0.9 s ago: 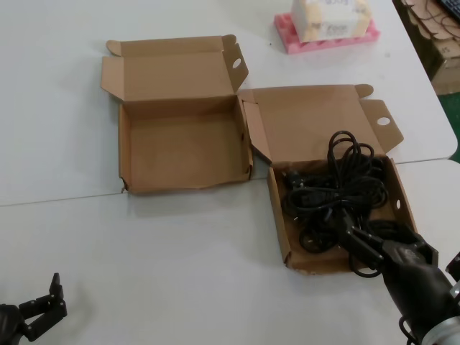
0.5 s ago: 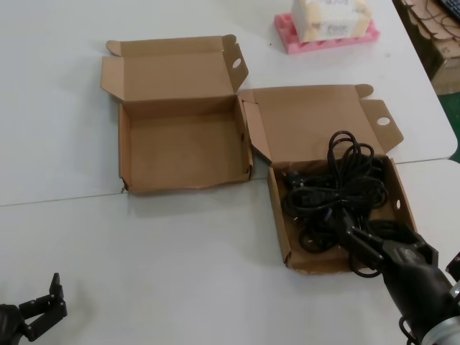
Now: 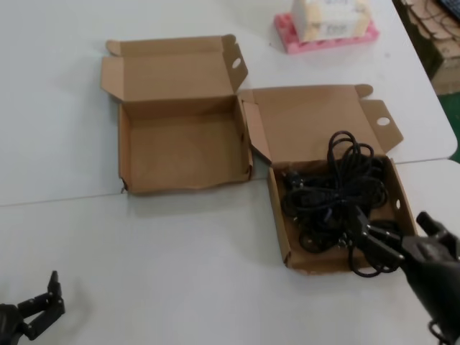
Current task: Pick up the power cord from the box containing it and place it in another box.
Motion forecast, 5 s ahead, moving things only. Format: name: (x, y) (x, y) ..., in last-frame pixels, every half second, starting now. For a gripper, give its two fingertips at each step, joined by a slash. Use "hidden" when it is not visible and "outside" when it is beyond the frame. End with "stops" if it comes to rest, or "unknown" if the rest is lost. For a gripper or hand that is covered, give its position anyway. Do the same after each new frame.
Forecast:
bundled black power cord: (334, 199) (334, 199) (334, 199) (334, 199) (335, 197) (331, 186) (319, 163) (308, 140) (252, 127) (214, 123) (222, 126)
robot's left gripper: outside/(79, 260) (8, 257)/(72, 256) (25, 251)/(59, 251) (36, 249)/(50, 249) (39, 249)/(47, 249) stops
robot's right gripper: (357, 212)/(423, 216) (326, 222)/(390, 189) (303, 223)/(340, 163) (295, 222)/(314, 164) (299, 213)/(315, 173) (304, 200)/(312, 181) (309, 185)/(313, 176) (291, 138)/(295, 129) (190, 122)/(192, 113) (184, 112)/(186, 104) (193, 107)/(202, 91)

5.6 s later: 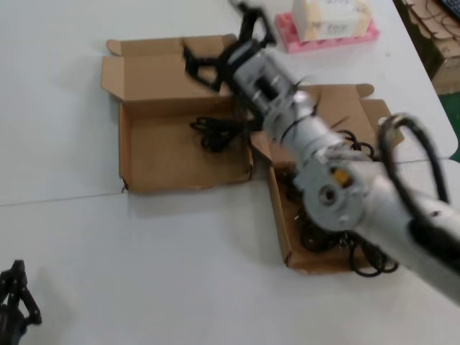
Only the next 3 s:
robot's left gripper: (40, 249)/(47, 249) (39, 249)/(47, 249) (29, 251)/(56, 250) (16, 254)/(66, 253) (1, 260)/(76, 258) outside/(79, 260) outside/(79, 260)
robot's right gripper: (192, 33)/outside (199, 9)/outside (212, 65)/(285, 35) (236, 110)/(307, 95) (271, 152)/(337, 149) (312, 193)/(375, 200) (338, 216)/(399, 227)

